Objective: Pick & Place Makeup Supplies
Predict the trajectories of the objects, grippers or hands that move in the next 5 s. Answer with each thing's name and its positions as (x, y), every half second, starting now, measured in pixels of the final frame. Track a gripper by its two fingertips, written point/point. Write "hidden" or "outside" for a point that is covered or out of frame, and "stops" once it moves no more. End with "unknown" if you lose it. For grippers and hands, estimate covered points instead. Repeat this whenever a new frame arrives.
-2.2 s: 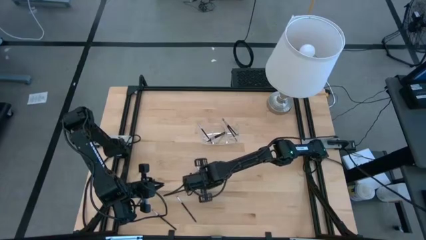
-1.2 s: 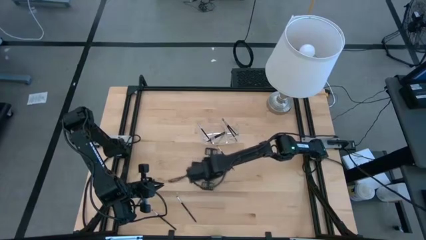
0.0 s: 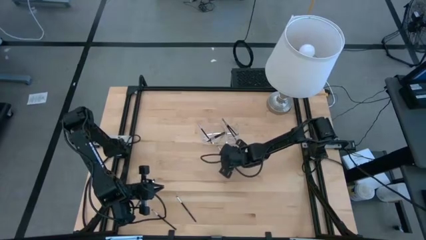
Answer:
thin black makeup brush: (229, 157) (227, 166) (227, 176) (229, 184) stops
robot's right gripper: (222, 160)/(226, 155) (228, 170)/(229, 167) (239, 186)/(239, 186) (233, 189)/(234, 185) (226, 189)/(227, 182) (224, 186)/(225, 179) (222, 186)/(223, 180) (230, 186)/(231, 181) (232, 186)/(232, 182) stops

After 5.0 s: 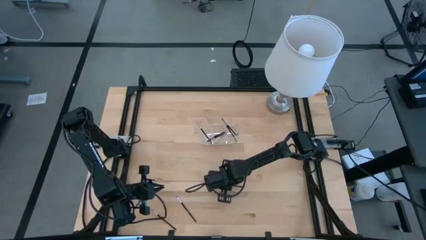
thin black makeup brush: (229, 184) hidden hidden (229, 197) (229, 197) hidden (229, 197) (229, 197) (229, 196) (225, 183) (222, 174)
robot's right gripper: (232, 185)/(232, 185) (224, 184)/(224, 184) (224, 184)/(224, 184) (215, 200)/(215, 199) (231, 209)/(230, 200) (225, 196)/(225, 190) (234, 186)/(234, 186) (231, 187)/(231, 186) (228, 187)/(228, 187) (221, 184)/(221, 184) (224, 177)/(224, 177)

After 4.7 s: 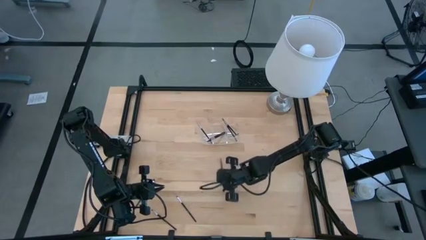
thin black makeup brush: (223, 174) (222, 174) (221, 174) (220, 175) (220, 175) (220, 175) (220, 176) (222, 173) (223, 167) hidden (224, 105)
robot's right gripper: (220, 183)/(220, 183) (232, 175)/(232, 174) (233, 184)/(235, 177) (232, 184)/(234, 178) (230, 185)/(232, 179) (234, 181)/(234, 179) (237, 179)/(237, 179) (231, 180)/(231, 180) (236, 168)/(236, 168) (233, 143)/(233, 143) (232, 105)/(232, 105)

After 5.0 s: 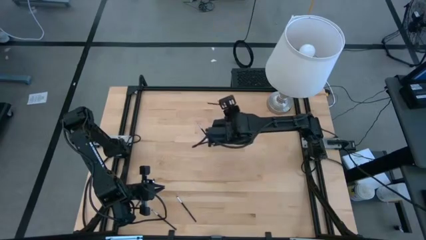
thin black makeup brush: (224, 105) hidden (212, 157) (210, 160) (208, 163) (206, 164) (204, 164) (199, 163) (194, 163) (187, 173) (173, 168)
robot's left gripper: (165, 186)/(165, 187) (169, 176)/(170, 178) (186, 159)/(189, 170) (199, 159)/(200, 174) (201, 158)/(202, 172) (203, 154)/(204, 167) (202, 164)/(202, 165) (201, 162)/(201, 163) (199, 161)/(199, 162) (199, 176)/(199, 177) (180, 167)/(180, 168)
robot's right gripper: (232, 105)/(232, 105) (226, 116)/(226, 116) (219, 152)/(219, 152) (216, 159)/(216, 159) (213, 160)/(213, 160) (211, 161)/(211, 161) (209, 165)/(209, 165) (207, 165)/(207, 164) (213, 165)/(213, 162) (216, 178)/(215, 172) (216, 173)/(216, 167)

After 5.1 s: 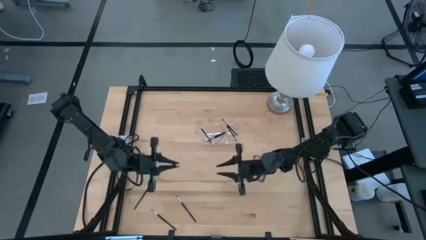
thin black makeup brush: (168, 165) (181, 173) (188, 177) (193, 179) (197, 180) (197, 180) (198, 180) (199, 180) (198, 166) (199, 137) (200, 127)
robot's left gripper: (180, 164)/(180, 165) (190, 172)/(190, 173) (198, 178)/(198, 179) (201, 180)/(200, 181) (206, 181)/(206, 182) (206, 180)/(206, 181) (207, 179)/(206, 182) (205, 175)/(204, 184) (177, 171)/(177, 179) (172, 182)/(172, 183) (172, 182)/(172, 184)
robot's right gripper: (216, 172)/(216, 166) (219, 173)/(218, 166) (217, 178)/(216, 169) (202, 181)/(201, 173) (199, 184)/(198, 176) (198, 181)/(198, 180) (198, 180)/(198, 180) (198, 180)/(198, 180) (197, 168)/(197, 168) (194, 129)/(194, 129) (197, 123)/(197, 123)

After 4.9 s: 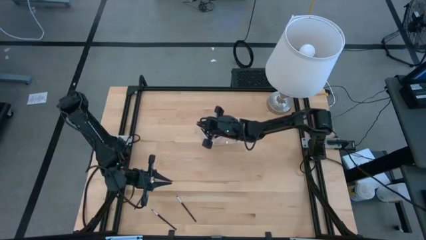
thin black makeup brush: (200, 127) hidden hidden hidden hidden (209, 132) stops
thin black makeup brush: (186, 209) (186, 209) (186, 209) (186, 209) (186, 209) (186, 209) (186, 209) (186, 209) (190, 206) (196, 200) (208, 184)
robot's left gripper: (172, 182)/(172, 184) (172, 181)/(172, 184) (172, 183)/(171, 185) (171, 184)/(171, 186) (178, 194)/(178, 197) (172, 200)/(171, 204) (182, 200)/(177, 209) (185, 205)/(179, 213) (191, 205)/(186, 211) (199, 197)/(199, 198) (212, 182)/(212, 183)
robot's right gripper: (197, 122)/(197, 122) (199, 126)/(199, 126) (195, 128)/(197, 122) (197, 157)/(198, 148) (218, 206)/(217, 198) (221, 206)/(220, 198) stops

